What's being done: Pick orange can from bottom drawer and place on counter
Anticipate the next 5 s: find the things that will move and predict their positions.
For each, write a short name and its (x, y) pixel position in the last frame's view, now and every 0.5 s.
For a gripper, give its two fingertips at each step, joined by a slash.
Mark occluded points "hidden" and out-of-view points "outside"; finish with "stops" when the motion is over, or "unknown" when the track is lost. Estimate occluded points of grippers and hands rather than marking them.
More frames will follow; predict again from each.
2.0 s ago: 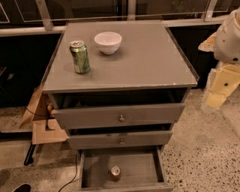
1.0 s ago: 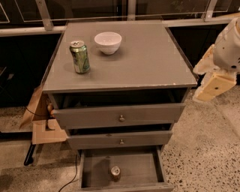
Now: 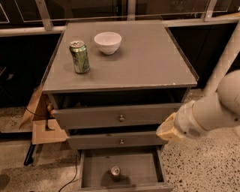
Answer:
robot gripper: (157, 135)/(157, 131) (156, 134)/(156, 130) (151, 144)/(152, 141) (145, 160)/(145, 157) (140, 170)/(140, 167) (140, 170)/(140, 167) (138, 167)/(139, 164) (134, 167)/(135, 164) (131, 169)/(131, 166) (131, 171)/(131, 168) (129, 174)/(130, 167)

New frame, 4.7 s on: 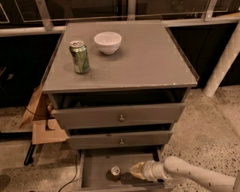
orange can: (116, 174) (116, 174) (116, 174) (116, 174) (116, 174) (116, 174) (116, 174) (116, 173) (116, 172) (116, 171) (116, 168)
robot gripper: (130, 172)/(131, 169) (128, 175)/(130, 167) (125, 179)/(129, 164) (122, 179)/(126, 162) (119, 180)/(124, 160) (116, 181)/(120, 162) (113, 183)/(117, 164) (113, 178)/(116, 165) (113, 177)/(116, 166) (113, 175)/(116, 165) (114, 173)/(116, 161)

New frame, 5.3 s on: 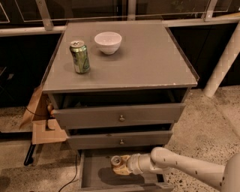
orange can: (117, 165) (117, 163) (119, 160) (120, 154) (121, 151) (122, 146) (124, 132) (125, 113) (125, 108) (129, 94) (132, 69)
robot gripper: (114, 170)/(116, 158) (114, 169)/(117, 157) (116, 164)/(119, 152) (116, 159)/(119, 146) (116, 156)/(120, 143) (117, 151)/(121, 138) (118, 138)/(123, 124) (118, 119)/(124, 105) (119, 114)/(125, 99) (121, 99)/(128, 84) (123, 74)/(130, 60)

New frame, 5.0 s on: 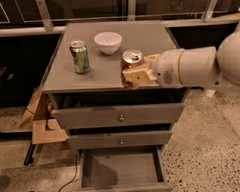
orange can: (132, 69) (130, 64) (128, 59) (127, 58) (127, 63) (127, 65) (126, 67) (126, 68) (126, 68) (124, 69) (124, 70)
robot gripper: (123, 74)/(130, 60) (121, 67)/(128, 56) (119, 61)/(126, 52) (118, 58)/(125, 50) (119, 63)/(125, 56) (119, 65)/(125, 57) (119, 68)/(125, 60) (119, 68)/(125, 60) (119, 68)/(125, 60) (115, 73)/(123, 59) (111, 79)/(123, 57)

